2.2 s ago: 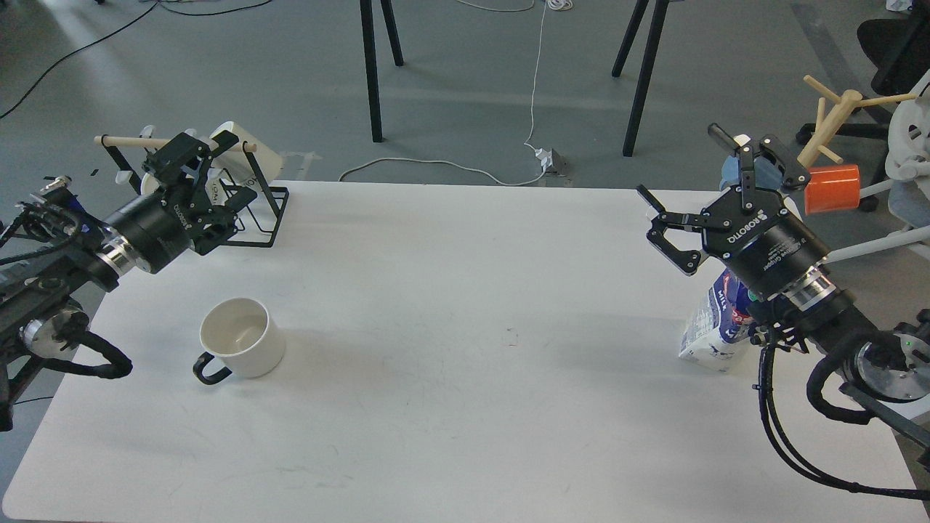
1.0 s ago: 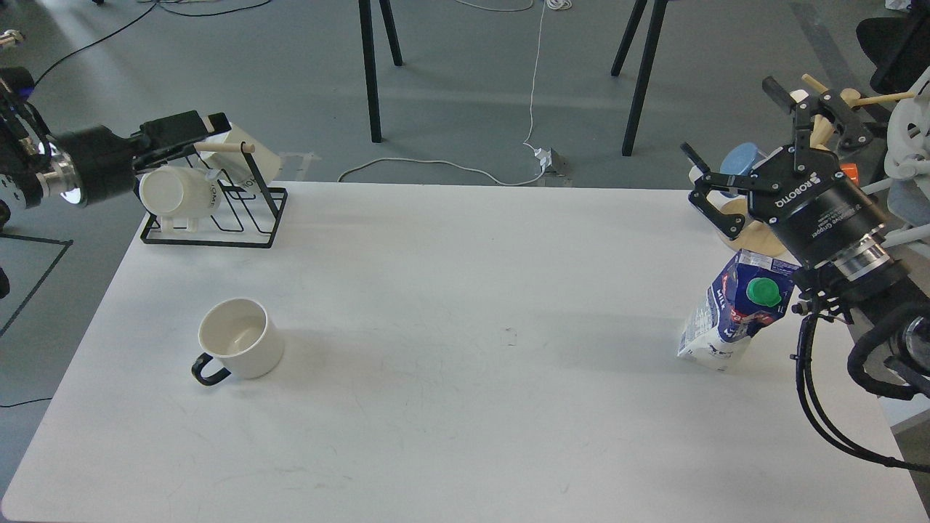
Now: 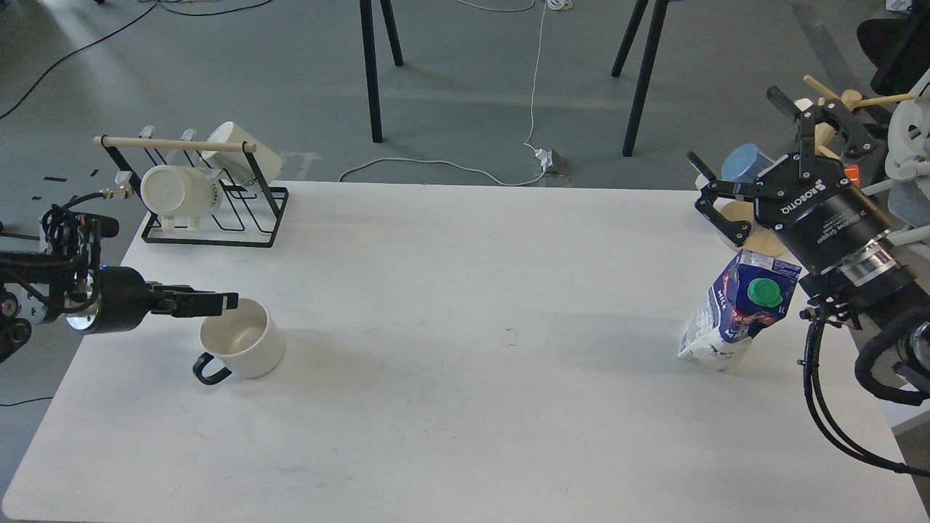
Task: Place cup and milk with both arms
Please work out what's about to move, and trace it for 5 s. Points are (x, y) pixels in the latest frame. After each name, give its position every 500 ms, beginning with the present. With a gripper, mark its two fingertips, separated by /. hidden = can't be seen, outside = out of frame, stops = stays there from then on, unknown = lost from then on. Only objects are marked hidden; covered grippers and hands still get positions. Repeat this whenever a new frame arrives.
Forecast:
white mug with black handle: (241, 338) (241, 338) (243, 339) (262, 327) (322, 262) (403, 293) (432, 319) (438, 339) (449, 341) stops
robot's left gripper: (228, 300)/(182, 294) (227, 317)/(181, 314) (229, 335)/(212, 335) (235, 321)/(232, 321) (303, 233)/(300, 232) (400, 273)/(398, 271) (416, 301)/(413, 298) (435, 320)/(405, 295) (439, 202)/(410, 213) (291, 102)/(317, 155) (303, 131)/(330, 182)
robot's right gripper: (761, 94)/(688, 152) (762, 100)/(689, 157) (761, 109)/(689, 165) (762, 111)/(690, 166) (776, 100)/(702, 155) (803, 82)/(723, 135) (801, 86)/(722, 139) (801, 92)/(723, 144) (882, 60)/(788, 98) outside/(878, 208) (894, 396)/(820, 401)

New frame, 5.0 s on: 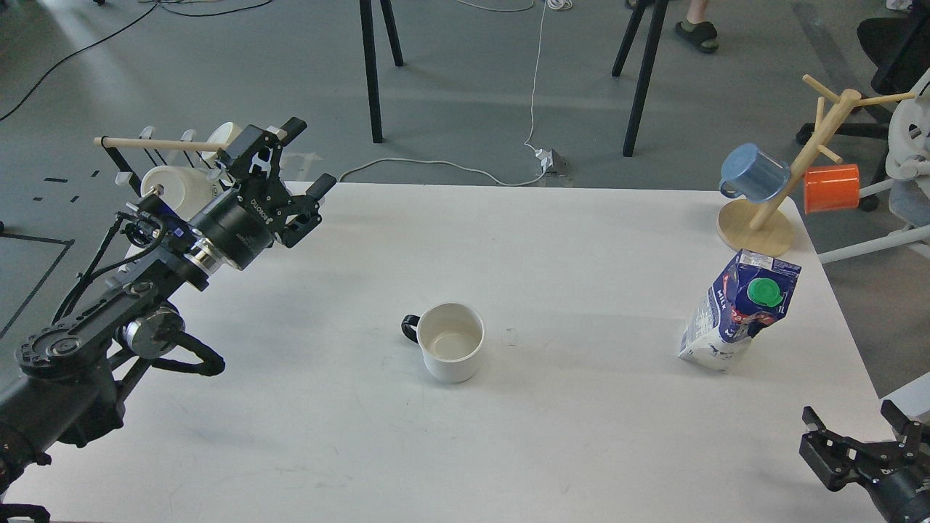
blue and white milk carton: (737, 311) (737, 311) (737, 311) (737, 311) (737, 311) (730, 307) (664, 298) (578, 308) (550, 328) (546, 339) (548, 350)
robot's left gripper: (304, 133)/(330, 183) (324, 154)/(347, 203) (326, 160)/(347, 209) (329, 171)/(348, 219) (329, 177)/(348, 225) (332, 184)/(349, 231) (337, 187)/(354, 235) (338, 192)/(353, 239) (337, 194)/(352, 241) (337, 198)/(351, 245) (339, 201)/(352, 248)
robot's right gripper: (885, 400)/(812, 405) (789, 377)/(724, 383) (775, 349)/(711, 353) (770, 322)/(706, 325) (763, 305)/(709, 304) (748, 299)/(722, 299) (711, 280)/(685, 282) (587, 309)/(562, 317) (569, 323)/(544, 331) (564, 328)/(534, 339) (581, 332)/(522, 354)

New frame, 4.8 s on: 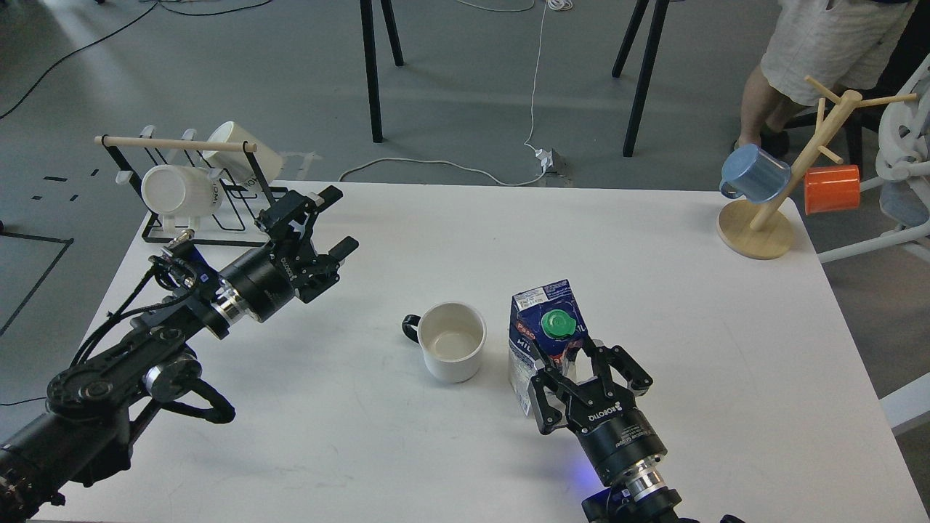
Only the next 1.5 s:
robot's right gripper: (580, 330)/(524, 350) (584, 358)/(525, 383) (669, 426)/(611, 460) (846, 279)/(775, 320)

